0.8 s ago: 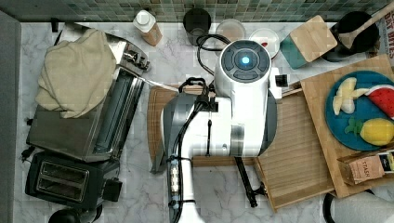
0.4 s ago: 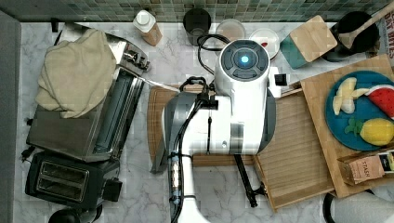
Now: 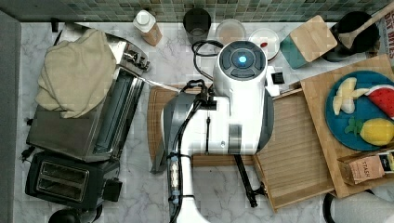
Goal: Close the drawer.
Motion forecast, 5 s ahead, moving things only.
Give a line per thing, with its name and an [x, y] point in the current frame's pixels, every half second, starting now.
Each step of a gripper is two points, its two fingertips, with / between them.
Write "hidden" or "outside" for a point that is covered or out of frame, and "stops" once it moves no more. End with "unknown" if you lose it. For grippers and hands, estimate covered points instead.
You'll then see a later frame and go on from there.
wooden drawer with black handle: [286, 148] [286, 148] [286, 148] [286, 148] [286, 148] [286, 148] [288, 148] [291, 147] [308, 141] [336, 133] [345, 130]
gripper: [232, 110]/[227, 107] [226, 107]/[221, 105] [212, 127]/[207, 126] [212, 139]/[207, 140] [216, 144]/[211, 146] [217, 154]/[212, 156] [227, 164]/[223, 165] [240, 159]/[236, 161] [257, 155]/[252, 157] [287, 146]/[282, 147] [297, 142]/[293, 143]

